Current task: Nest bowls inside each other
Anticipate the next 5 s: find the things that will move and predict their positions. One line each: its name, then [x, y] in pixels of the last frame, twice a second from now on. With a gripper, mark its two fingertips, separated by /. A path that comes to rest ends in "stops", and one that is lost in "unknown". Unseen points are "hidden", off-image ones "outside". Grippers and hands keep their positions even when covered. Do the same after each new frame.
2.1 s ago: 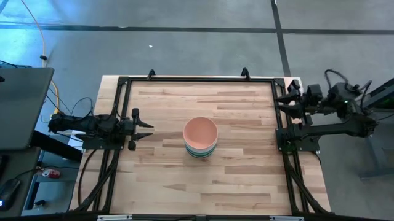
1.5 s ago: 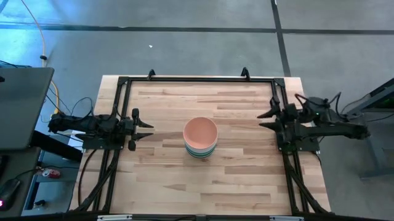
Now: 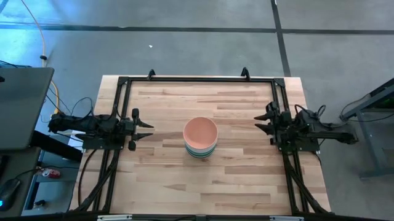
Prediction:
robot's right gripper: [255, 124]/[254, 118] [253, 125]/[253, 119] [248, 130]/[247, 124] stops

